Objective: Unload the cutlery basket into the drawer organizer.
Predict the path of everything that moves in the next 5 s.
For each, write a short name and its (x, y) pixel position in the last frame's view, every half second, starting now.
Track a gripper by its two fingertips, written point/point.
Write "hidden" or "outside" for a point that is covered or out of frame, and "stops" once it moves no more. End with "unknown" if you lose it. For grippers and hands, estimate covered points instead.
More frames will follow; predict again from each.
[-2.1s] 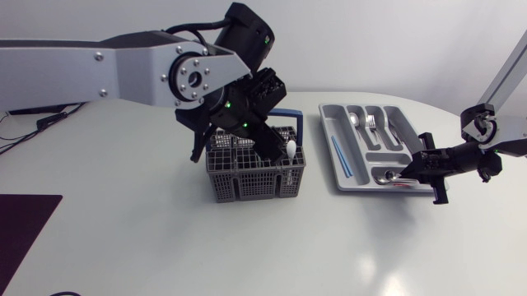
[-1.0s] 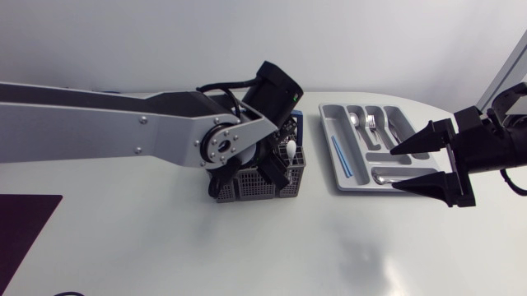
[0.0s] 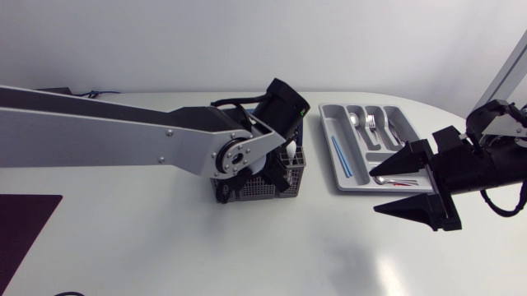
gray cutlery basket with blue handle: (255, 162) (255, 162) (255, 162) (255, 162) (255, 162) (255, 162) (259, 164) (264, 166) (266, 168) stops
white plastic spoon: (291, 159) (291, 159) (291, 159) (291, 159) (291, 159) (291, 159) (295, 161) (299, 162) (302, 164) stops
robot's left gripper: (251, 144)/(267, 165) (251, 148)/(265, 166) (250, 143)/(264, 160) (254, 140)/(266, 154) (250, 143)/(262, 156) (252, 148)/(261, 158) (258, 151)/(262, 155) (265, 152)/(267, 154) (272, 154)/(274, 157) (272, 153)/(274, 156) (273, 149)/(275, 152)
robot's right gripper: (372, 213)/(368, 176) (372, 217)/(368, 180) (368, 216)/(363, 179) (357, 214)/(355, 178) (349, 212)/(349, 176) (341, 216)/(343, 179) (342, 220)/(343, 182) (343, 219)/(344, 180) (343, 222)/(344, 184) (344, 224)/(346, 186) (347, 226)/(349, 187)

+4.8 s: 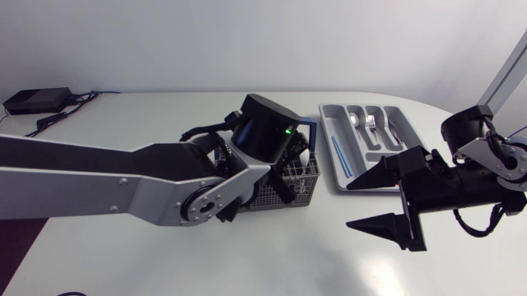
light green plastic spoon: hidden hidden hidden hidden (317, 142) (318, 135) (321, 143) (322, 143) (323, 136) (380, 157) (399, 161)
robot's left gripper: (273, 149)/(275, 152) (273, 145)/(275, 148) (272, 132)/(274, 136) (283, 109)/(286, 112) (298, 119)/(301, 121) (305, 117)/(308, 119) (305, 119)/(308, 120) (306, 121)/(310, 122) (288, 103)/(316, 112) (275, 98)/(310, 112) (288, 141)/(317, 161)
robot's right gripper: (345, 228)/(346, 189) (348, 225)/(351, 186) (348, 220)/(351, 180) (330, 182)/(345, 139) (311, 162)/(335, 127) (310, 140)/(324, 122) (312, 135)/(318, 127) (310, 133)/(312, 131) (316, 135)/(318, 133) (371, 159)/(372, 157) (392, 165)/(392, 163)

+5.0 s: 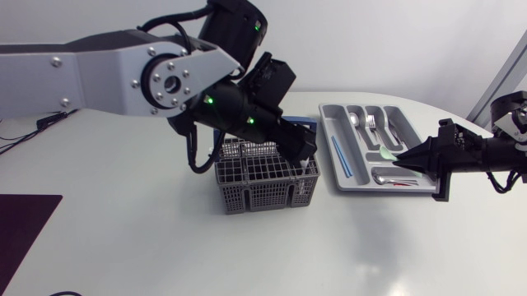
light green plastic spoon: (399, 161) (399, 173) (396, 178) stops
robot's left gripper: (288, 141)/(317, 161) (293, 156)/(320, 176) (299, 162)/(326, 181) (298, 153)/(325, 172) (294, 154)/(316, 169) (297, 160)/(313, 171) (303, 161)/(310, 165) (305, 163)/(309, 165) (306, 162)/(309, 164) (302, 165)/(309, 169) (301, 158)/(315, 166)
robot's right gripper: (392, 165)/(392, 163) (394, 176)/(394, 174) (395, 180)/(394, 169) (397, 190)/(398, 159) (395, 200)/(398, 165) (396, 202)/(399, 166) stops

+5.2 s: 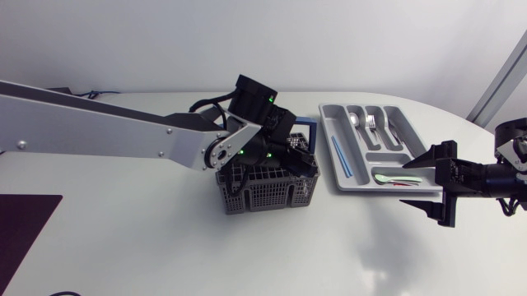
gray cutlery basket with blue handle: (267, 170) (267, 170) (267, 170) (267, 170) (263, 171) (258, 171) (252, 172) stops
white plastic spoon: (304, 167) hidden hidden (301, 165) (299, 165) (294, 164) (290, 164) stops
robot's left gripper: (299, 161)/(314, 168) (301, 161)/(312, 166) (306, 164)/(309, 166) (308, 160)/(310, 162) (310, 157)/(313, 158) (308, 146)/(311, 147) (299, 155)/(301, 156) (289, 159)/(296, 163) (281, 163)/(306, 183) (282, 140)/(310, 159) (276, 151)/(303, 167)
robot's right gripper: (398, 204)/(402, 169) (399, 204)/(402, 169) (399, 204)/(402, 169) (399, 204)/(402, 169) (399, 205)/(402, 170) (398, 206)/(401, 171) (396, 209)/(399, 174) (393, 209)/(395, 174) stops

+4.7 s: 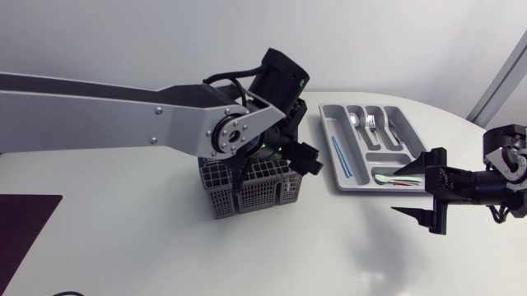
robot's left gripper: (278, 145)/(306, 163) (279, 153)/(303, 167) (282, 157)/(299, 167) (288, 157)/(296, 162) (290, 159)/(295, 162) (291, 158)/(295, 161) (291, 150)/(296, 153) (292, 151)/(297, 153) (290, 145)/(297, 148) (285, 158)/(298, 164) (284, 156)/(298, 163)
robot's right gripper: (390, 211)/(393, 176) (392, 211)/(395, 175) (392, 211)/(396, 176) (395, 211)/(398, 176) (396, 211)/(399, 176) (398, 211)/(402, 176) stops

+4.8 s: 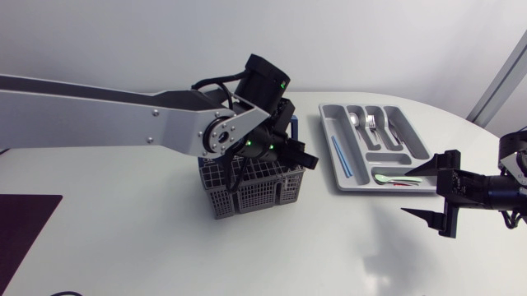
white plastic spoon: hidden hidden hidden hidden hidden (288, 148) (289, 147) (290, 143) (303, 151) (326, 166) (332, 188)
robot's left gripper: (285, 155)/(299, 161) (285, 157)/(297, 162) (289, 159)/(293, 161) (293, 158)/(295, 159) (296, 152)/(298, 153) (299, 142)/(300, 143) (300, 139)/(301, 140) (301, 138)/(301, 138) (314, 150)/(315, 150) (331, 167)/(331, 167) (336, 187)/(337, 188)
robot's right gripper: (400, 212)/(404, 177) (402, 213)/(406, 178) (403, 214)/(407, 179) (403, 214)/(407, 179) (403, 214)/(407, 179) (403, 214)/(407, 179) (404, 213)/(408, 177) (401, 211)/(407, 171) (386, 201)/(392, 160) (366, 213)/(367, 169) (360, 214)/(353, 174)

